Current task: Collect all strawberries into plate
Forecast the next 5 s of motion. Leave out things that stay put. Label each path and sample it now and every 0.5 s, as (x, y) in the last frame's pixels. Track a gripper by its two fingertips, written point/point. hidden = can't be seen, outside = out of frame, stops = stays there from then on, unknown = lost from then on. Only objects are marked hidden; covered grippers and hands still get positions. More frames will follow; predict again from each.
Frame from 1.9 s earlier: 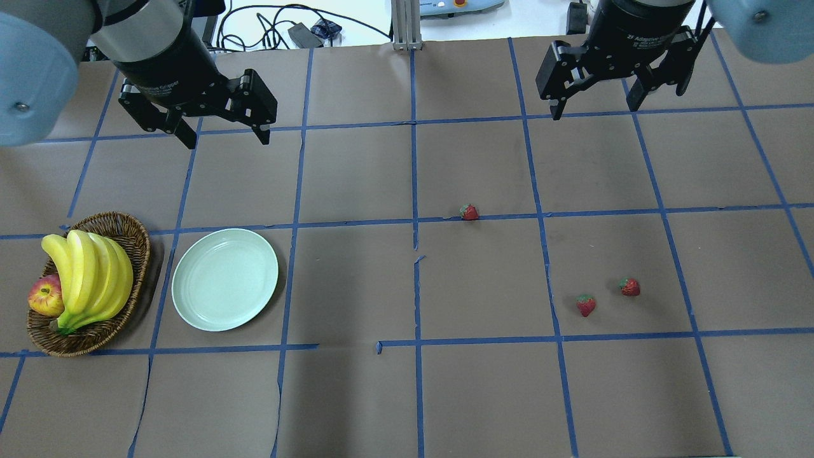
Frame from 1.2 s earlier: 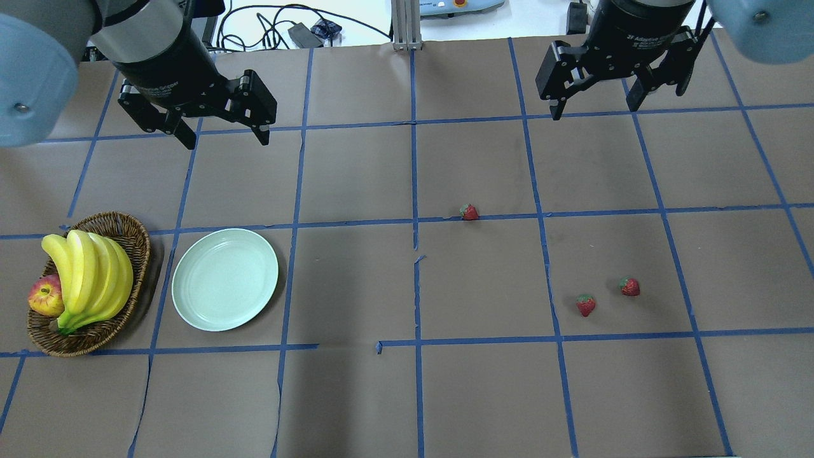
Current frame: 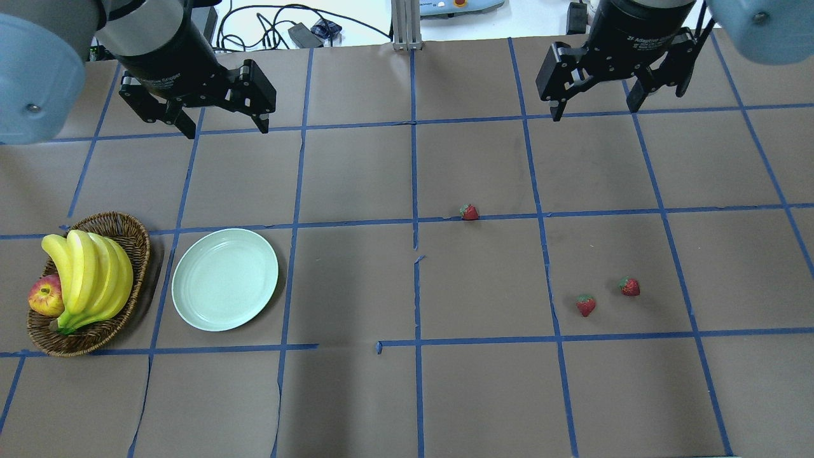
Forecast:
red strawberry: (630, 288) (630, 288) (630, 288) (630, 288) (630, 288) (633, 287) (592, 249) (459, 241) (390, 275) (385, 283) (383, 286)
robot's left gripper: (196, 134)/(263, 127) (198, 136)/(265, 130) (200, 144)/(266, 137) (203, 150)/(268, 144) stops
robot's right gripper: (557, 116)/(627, 109) (555, 139)/(621, 132) (602, 182)/(659, 177) (621, 253)/(668, 242) (612, 292)/(656, 282) (620, 291)/(641, 287) (589, 245)/(606, 244) (450, 243)/(467, 246) (378, 281)/(394, 285) (369, 273)/(408, 281) (460, 240)/(511, 241)

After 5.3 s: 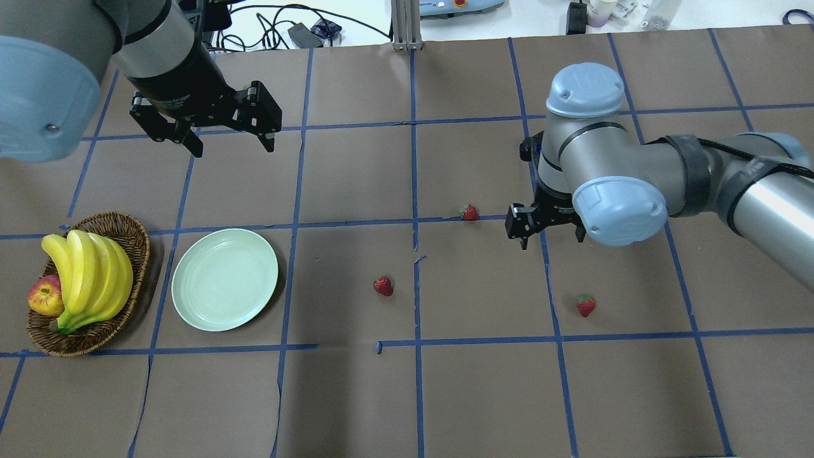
red strawberry: (585, 305) (586, 305) (587, 305) (564, 284) (468, 255) (407, 245) hidden (380, 216) stops
robot's right gripper: (527, 246)/(578, 240) (569, 295)/(616, 285) (569, 310)/(608, 301) (569, 293)/(585, 290) (461, 255)/(478, 256) (383, 240)/(398, 245) (371, 241)/(399, 248) (416, 220)/(461, 226) (453, 205)/(498, 208) (453, 207)/(494, 212) (463, 210)/(482, 212)

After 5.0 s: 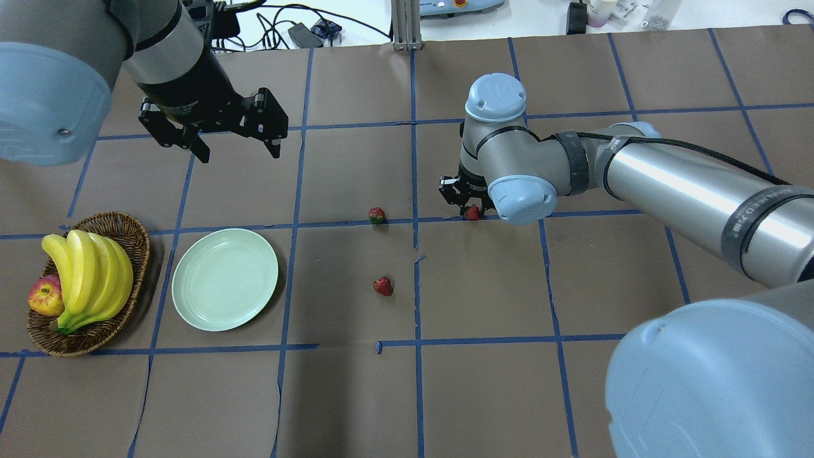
red strawberry: (472, 212) (444, 208) (359, 264) (342, 282) stops
robot's left gripper: (210, 158)/(275, 152) (210, 157)/(275, 152) (210, 157)/(275, 152) (210, 158)/(275, 152) (209, 157)/(274, 151) (209, 157)/(274, 151) (210, 158)/(275, 153) (217, 169)/(280, 164) (272, 221)/(326, 220) (300, 268)/(344, 267) (320, 288)/(362, 284)
robot's right gripper: (463, 210)/(482, 212) (438, 197)/(454, 202) (349, 263)/(367, 269) (336, 276)/(356, 282) (367, 236)/(415, 242) (503, 189)/(559, 185) (555, 155)/(620, 148) (556, 137)/(627, 134) (552, 124)/(621, 124) stops

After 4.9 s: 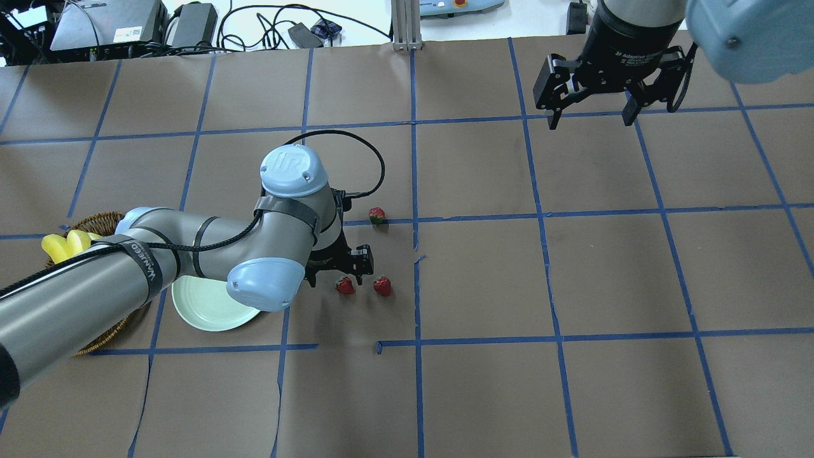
red strawberry: (378, 216) (378, 216) (378, 216) (378, 216) (378, 216) (378, 216) (378, 216) (378, 216) (363, 215) (313, 232) (246, 274)
red strawberry: (345, 286) (345, 284) (313, 270) (281, 266) (269, 280) (256, 293) stops
robot's left gripper: (316, 283)/(359, 280) (331, 290)/(360, 288) (320, 271)/(336, 270) (244, 260)/(261, 260) (236, 276)/(261, 276) (280, 231)/(323, 226) (336, 211)/(375, 201) (358, 217)/(390, 209) (366, 205)/(379, 203) (313, 226)/(328, 226) (234, 274)/(249, 276)

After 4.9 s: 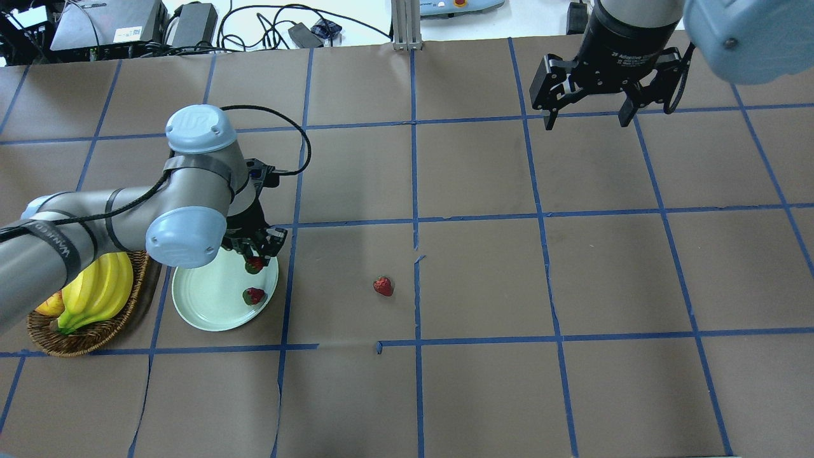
red strawberry: (383, 286) (383, 286) (383, 286) (383, 286) (387, 286) (377, 278) (283, 262) (251, 260) (226, 259) (205, 258) (205, 258)
red strawberry: (254, 265) (232, 289) stops
robot's left gripper: (251, 261)/(265, 263) (223, 282)/(248, 284) (295, 256)/(340, 250) (366, 277)/(403, 269) (378, 286)/(403, 282) (368, 278)/(384, 277) (280, 260)/(296, 261) (232, 258)/(249, 259) (215, 226)/(264, 226) (205, 168)/(264, 166) (179, 160)/(245, 158)

